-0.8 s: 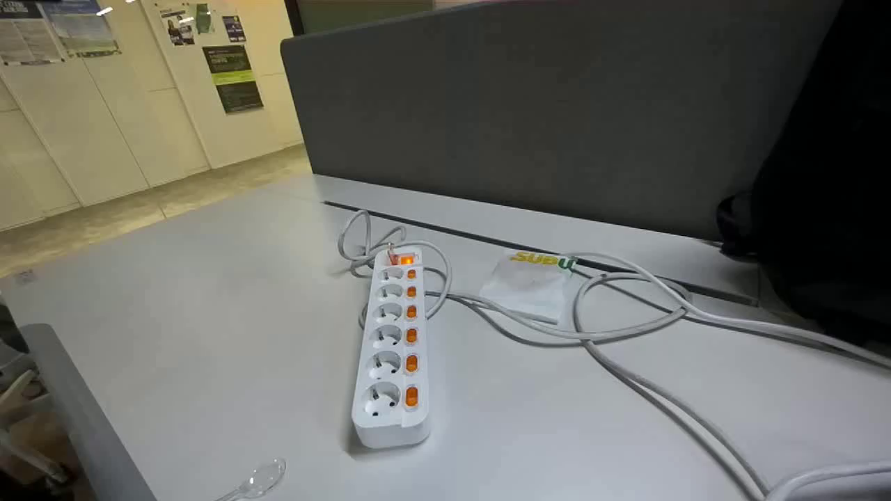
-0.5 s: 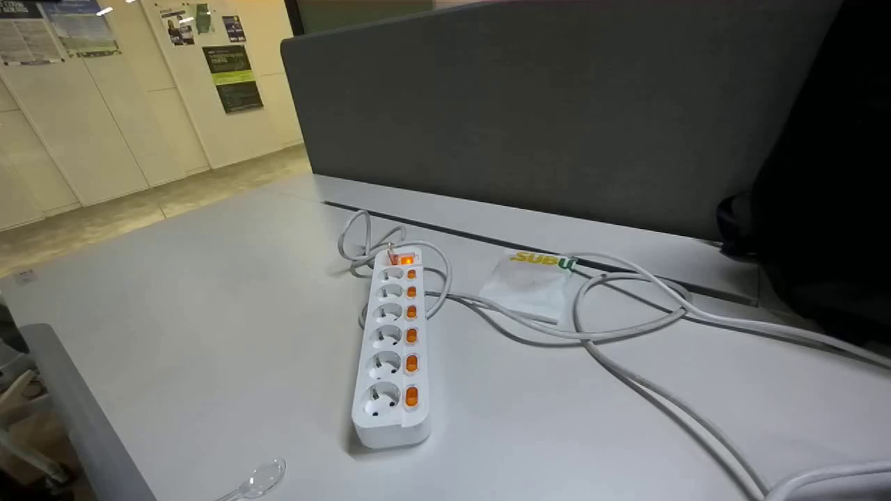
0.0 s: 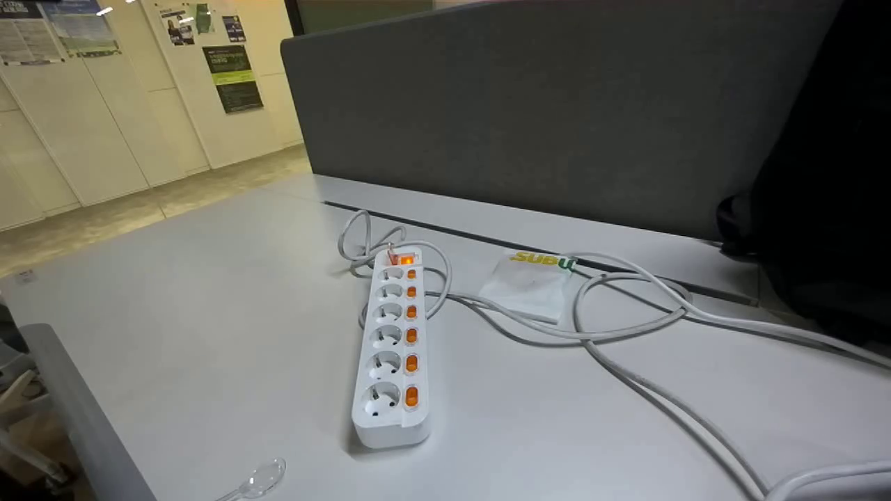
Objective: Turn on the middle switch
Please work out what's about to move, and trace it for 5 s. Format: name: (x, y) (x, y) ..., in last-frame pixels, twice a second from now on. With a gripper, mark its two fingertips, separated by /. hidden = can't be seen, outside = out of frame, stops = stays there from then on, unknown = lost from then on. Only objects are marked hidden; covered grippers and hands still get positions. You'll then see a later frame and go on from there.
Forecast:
gripper: outside (205, 4)/(164, 24) (338, 198)/(314, 177) (350, 277)/(350, 266) (355, 281)/(355, 281) (387, 271)/(387, 271) (414, 282)/(414, 281) (412, 299)/(412, 298) stops

